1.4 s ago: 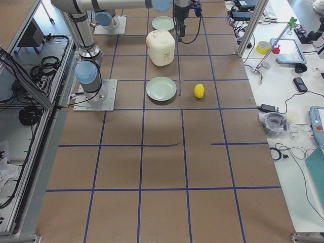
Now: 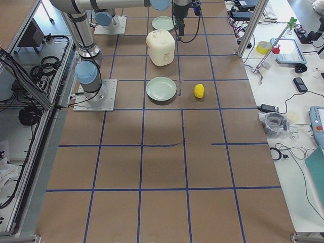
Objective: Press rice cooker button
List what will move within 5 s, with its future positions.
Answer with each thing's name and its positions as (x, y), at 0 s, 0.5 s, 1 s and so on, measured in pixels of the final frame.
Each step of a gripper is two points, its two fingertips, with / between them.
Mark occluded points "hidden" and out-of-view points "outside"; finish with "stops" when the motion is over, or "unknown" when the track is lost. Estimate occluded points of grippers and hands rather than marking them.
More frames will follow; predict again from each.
robot gripper: (180, 36)/(180, 35) (180, 36)/(180, 35) (179, 36)/(179, 35) (179, 36)/(179, 35) (178, 36)/(178, 35) (175, 36)/(175, 35) (170, 36)/(170, 35) (166, 36)/(166, 35) (164, 40)/(164, 39) stops

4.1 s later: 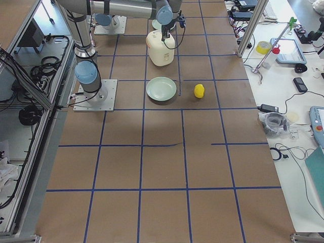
cream rice cooker lid: (160, 39) (160, 39) (160, 39) (160, 37) (158, 29) (156, 21) stops
robot gripper: (163, 42)/(163, 41) (164, 41)/(164, 40) (164, 41)/(164, 40) (166, 40)/(166, 39) (174, 35)/(174, 34) (182, 31)/(182, 30) (183, 35)/(183, 34) (183, 41)/(183, 40) (183, 45)/(183, 44) stops

